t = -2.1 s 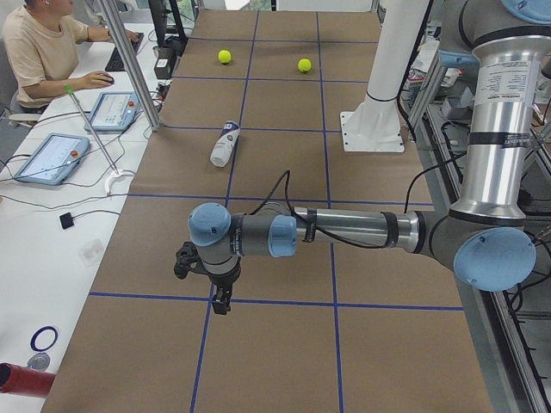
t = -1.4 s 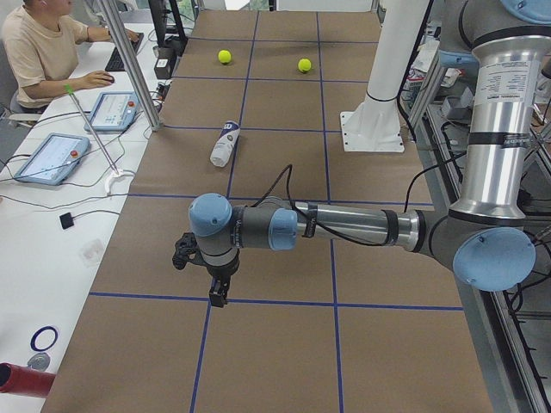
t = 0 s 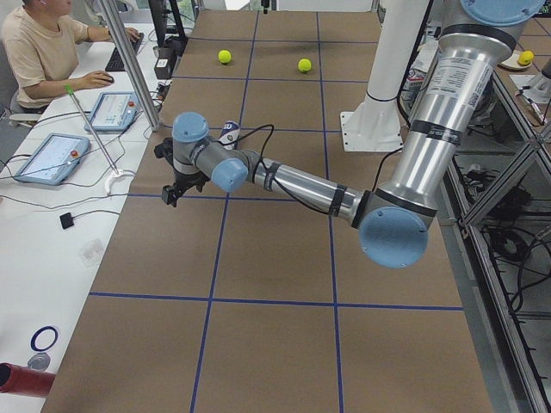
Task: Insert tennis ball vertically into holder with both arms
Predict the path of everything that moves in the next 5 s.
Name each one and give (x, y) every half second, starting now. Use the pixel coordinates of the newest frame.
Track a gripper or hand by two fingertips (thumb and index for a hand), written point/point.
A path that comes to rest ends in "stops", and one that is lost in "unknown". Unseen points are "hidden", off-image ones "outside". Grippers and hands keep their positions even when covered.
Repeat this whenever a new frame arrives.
clear tennis ball can: (225, 144) (225, 144) (225, 144) (225, 144) (225, 144) (226, 144) (229, 143) (229, 138) (229, 133) (230, 127) (237, 116)
robot's left gripper: (174, 186)/(198, 177) (191, 139)/(214, 137) (211, 121)/(232, 125) (220, 118)/(240, 122) (227, 123)/(246, 128) (226, 125)/(245, 129) (225, 128)/(243, 133) (226, 129)/(244, 134) (227, 127)/(242, 132) (224, 101)/(240, 104) (227, 92)/(242, 91)

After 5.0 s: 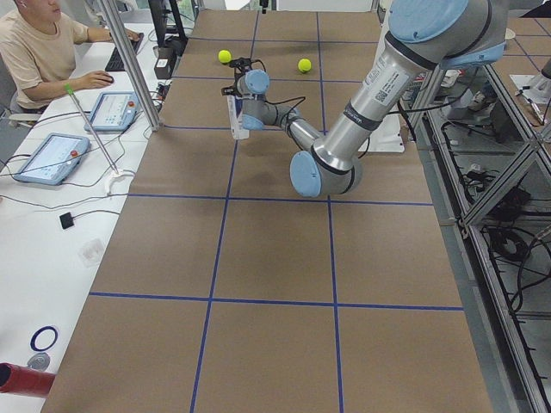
clear tennis ball can: (237, 116) (241, 108) (245, 100) (247, 105) (249, 108) stops
robot's left gripper: (226, 92)/(242, 91) (228, 87)/(243, 81) (234, 86)/(249, 79) (238, 93)/(252, 86) (238, 95)/(254, 88) (238, 96)/(256, 90) (238, 99)/(256, 93) (238, 100)/(256, 94) stops
robot's right gripper: (266, 15)/(264, 8) (265, 15)/(262, 7) (264, 14)/(261, 7) (264, 14)/(261, 7) (264, 14)/(261, 7) (264, 14)/(261, 7) (269, 25)/(269, 18) (285, 45)/(286, 37) (297, 63)/(297, 54) (304, 70)/(304, 60) (306, 71)/(306, 64)

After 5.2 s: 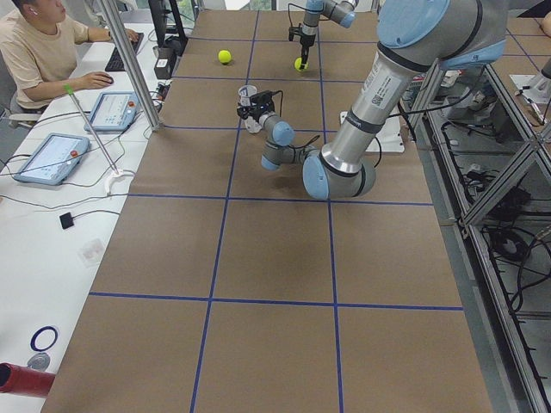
yellow tennis ball: (301, 65) (281, 59) (264, 54) (253, 51) (245, 58) (241, 63) (245, 66) (247, 69) (251, 89) stops
robot's right gripper: (304, 70)/(304, 64) (284, 66)/(286, 61) (264, 57)/(268, 52) (249, 55)/(254, 50) (235, 64)/(242, 58) (238, 69)/(245, 62) (243, 70)/(249, 64) (245, 72)/(251, 65) (245, 74)/(253, 64) (245, 72)/(252, 63) (233, 54)/(235, 44)

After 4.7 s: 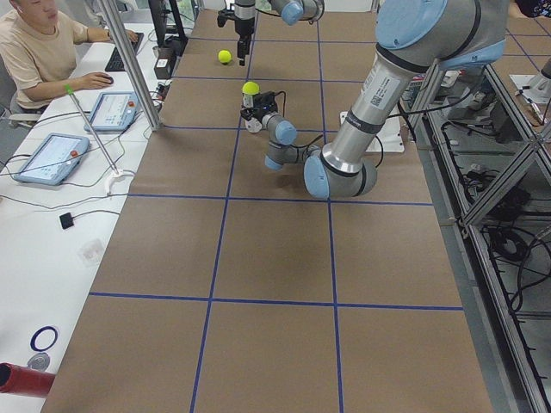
yellow tennis ball: (251, 89) (251, 89) (251, 89) (251, 89) (251, 89) (251, 89) (251, 89) (251, 89) (251, 89) (251, 102) (252, 120)
yellow tennis ball: (225, 57) (225, 57) (225, 57) (225, 57) (224, 56) (222, 54) (221, 49) (233, 58) (246, 68) (251, 74) (253, 79)
robot's right gripper: (243, 67)/(248, 57) (225, 50)/(226, 40) (220, 51)/(218, 41) (225, 59)/(222, 49) (230, 64)/(227, 54) (225, 60)/(223, 52) (224, 57)/(225, 51) (232, 61)/(237, 56) (244, 72)/(249, 66) (252, 86)/(256, 78) (253, 88)/(257, 80)

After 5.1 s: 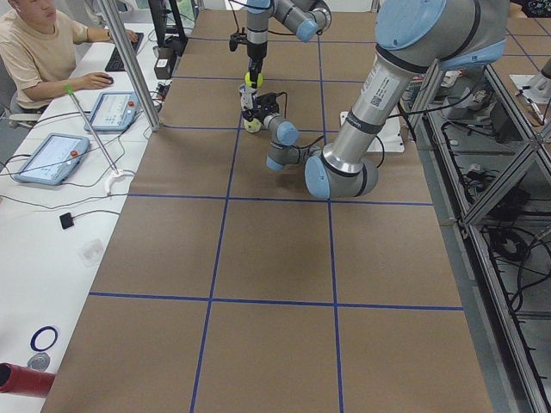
yellow tennis ball: (253, 80) (252, 84) (251, 88) (251, 98) (252, 106) stops
robot's left gripper: (245, 107)/(263, 101) (245, 107)/(263, 101) (245, 107)/(263, 101) (245, 107)/(263, 101) (245, 108)/(263, 101) (245, 107)/(263, 101) (240, 104)/(258, 97) (239, 116)/(258, 110) (225, 141)/(245, 134) (206, 191)/(226, 180) (192, 239)/(214, 223)
robot's right gripper: (253, 88)/(257, 80) (252, 88)/(256, 77) (251, 87)/(254, 76) (250, 88)/(251, 82) (248, 86)/(248, 84) (242, 71)/(242, 69) (229, 51)/(231, 42) (231, 27)/(230, 18) (244, 14)/(243, 6) (261, 12)/(260, 4) (270, 10)/(269, 2)

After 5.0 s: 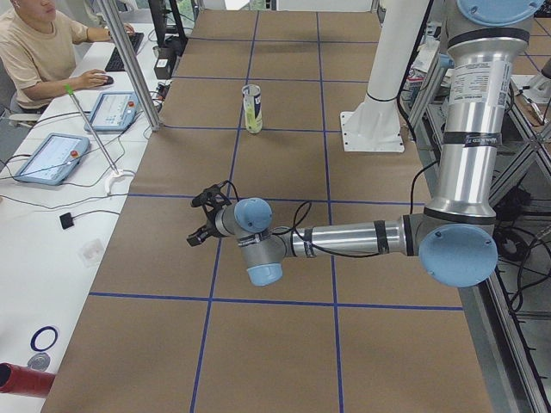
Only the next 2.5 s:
human hand on the left: (97, 73)/(108, 75) (96, 72)/(105, 74) (94, 72)/(103, 74) (90, 68)/(98, 71) (86, 64)/(93, 68) (64, 74)/(70, 76)
robot's left gripper: (192, 237)/(214, 220) (195, 279)/(215, 256) (215, 313)/(229, 284) (234, 326)/(241, 293) (238, 329)/(244, 296) (239, 329)/(245, 296)

